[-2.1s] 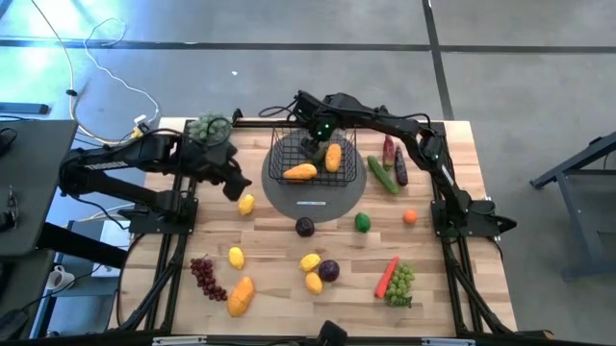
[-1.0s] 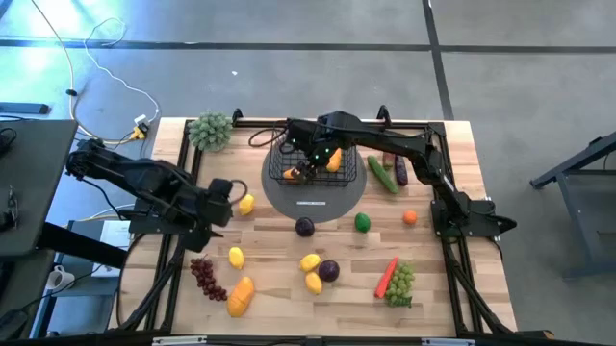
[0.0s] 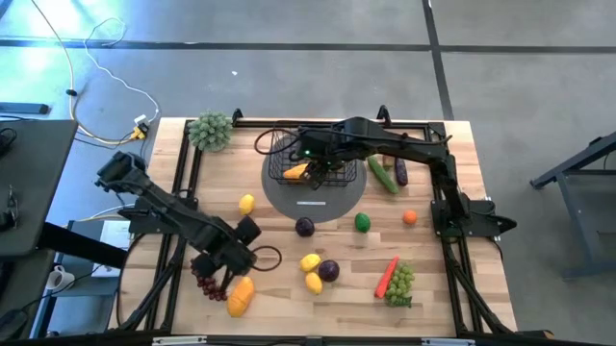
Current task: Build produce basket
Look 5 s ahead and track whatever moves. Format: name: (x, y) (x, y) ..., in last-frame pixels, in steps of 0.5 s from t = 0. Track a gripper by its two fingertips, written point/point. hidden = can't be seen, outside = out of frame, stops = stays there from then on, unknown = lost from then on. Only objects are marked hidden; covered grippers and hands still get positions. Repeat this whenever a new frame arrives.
yellow lemon: hidden hidden hidden hidden hidden hidden (286, 182) (290, 161) (295, 141) (297, 142) (301, 145)
robot's left gripper: (244, 244)/(229, 256) (245, 251)/(230, 260) (245, 255)/(229, 263) (247, 256)/(233, 263) (245, 258)/(238, 262) (261, 235)/(256, 242) (285, 185)/(284, 195) (294, 143)/(297, 152) (294, 138)/(298, 145) stops
robot's right gripper: (315, 171)/(326, 158) (318, 171)/(329, 158) (317, 174)/(329, 160) (318, 176)/(329, 162) (321, 169)/(333, 155) (334, 145)/(347, 132) (346, 124)/(359, 110) (353, 105)/(366, 93) (352, 102)/(366, 91) (354, 115)/(368, 105) (356, 128)/(371, 118)

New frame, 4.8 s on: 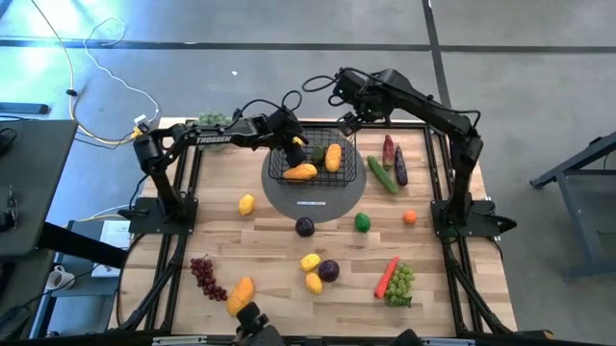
robot's left gripper: (294, 138)/(299, 146) (294, 135)/(300, 146) (288, 124)/(294, 136) (273, 126)/(279, 138) (259, 124)/(267, 136) (257, 134)/(264, 147) (257, 136)/(264, 149) (257, 136)/(264, 149) (257, 136)/(265, 149) (252, 128)/(260, 141) (247, 122)/(256, 135)
robot's right gripper: (355, 124)/(369, 114) (357, 132)/(370, 122) (353, 137)/(367, 127) (348, 152)/(362, 142) (364, 185)/(379, 175) (367, 206)/(382, 198) (361, 217)/(375, 210) (357, 221)/(371, 216) (357, 223)/(370, 219) (359, 223)/(370, 220) (351, 224)/(358, 222)

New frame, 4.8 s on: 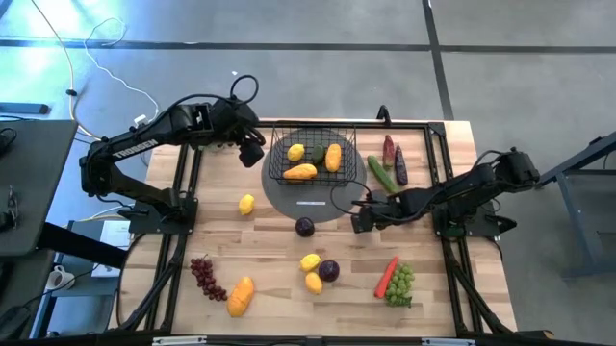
green lime: hidden (334, 202) (325, 157) (315, 132) (309, 141) (306, 156) (304, 161) stops
robot's left gripper: (249, 124)/(257, 137) (244, 119)/(254, 131) (242, 116)/(252, 127) (244, 117)/(253, 129) (247, 121)/(256, 133) (248, 124)/(257, 136) (245, 124)/(255, 134) (235, 151)/(247, 157) (231, 184)/(245, 188) (238, 199)/(252, 202) (239, 199)/(252, 202)
robot's right gripper: (359, 224)/(367, 222) (336, 215)/(343, 211) (324, 161)/(330, 156) (311, 137)/(317, 132) (306, 147)/(312, 142) (306, 150)/(315, 142) (309, 140)/(318, 129) (314, 142)/(323, 131) (317, 145)/(326, 133) stops

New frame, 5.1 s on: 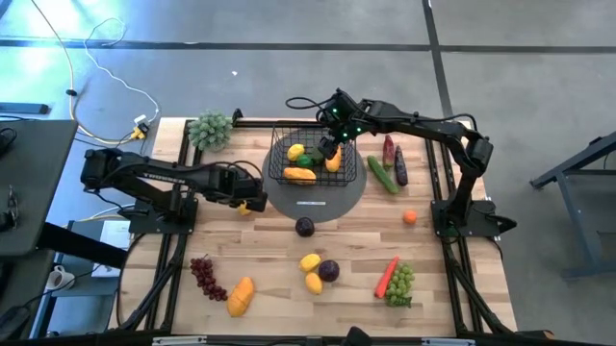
yellow lemon: (246, 204) (246, 204) (246, 204) (259, 178) (271, 153) (283, 135) (291, 147) (289, 162) stops
robot's left gripper: (239, 199)/(252, 202) (240, 203)/(253, 206) (242, 204)/(251, 207) (253, 182)/(261, 186) (266, 146)/(273, 150) (283, 135)/(289, 141) (289, 146)/(294, 154) (290, 141)/(297, 152) (292, 126)/(300, 137) (291, 121)/(300, 132) (289, 121)/(298, 132)
robot's right gripper: (319, 147)/(328, 135) (319, 146)/(328, 135) (321, 146)/(330, 135) (324, 139)/(335, 129) (330, 133)/(342, 125) (347, 138)/(362, 133) (367, 150)/(385, 146) (379, 160)/(397, 155) (393, 183)/(410, 177) (398, 196)/(415, 193) (400, 213)/(417, 211)

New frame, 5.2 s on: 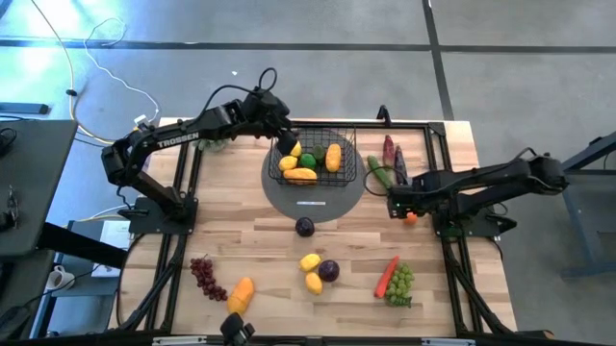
small orange: (409, 216) hidden hidden hidden hidden (358, 133) (349, 135) (338, 137) (327, 140) (321, 158) (320, 169)
robot's left gripper: (289, 123)/(298, 134) (292, 126)/(300, 138) (292, 126)/(300, 138) (285, 122)/(294, 133) (268, 106)/(279, 116) (261, 109)/(271, 120) (259, 115)/(270, 124) (262, 119)/(273, 127) (276, 138)/(285, 148) (286, 164)/(294, 175) (289, 173)/(295, 187)
robot's right gripper: (402, 214)/(419, 212) (401, 217)/(418, 216) (404, 221)/(413, 221) (387, 215)/(396, 215) (365, 187)/(372, 187) (350, 143)/(357, 143) (333, 120)/(338, 117) (323, 135)/(328, 131) (320, 145)/(325, 141) (320, 148)/(326, 142) (320, 145)/(328, 138)

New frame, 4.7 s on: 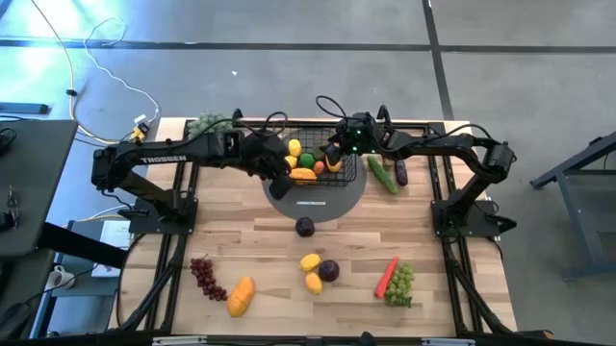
robot's left gripper: (287, 169)/(295, 181) (290, 172)/(294, 187) (294, 177)/(292, 194) (295, 172)/(294, 189) (304, 194)/(297, 211) (312, 218)/(303, 233) stops
robot's right gripper: (319, 148)/(327, 141) (323, 137)/(332, 131) (336, 132)/(346, 128) (333, 145)/(344, 141) (332, 158)/(343, 153) (333, 159)/(343, 154) (333, 166)/(344, 160) stops

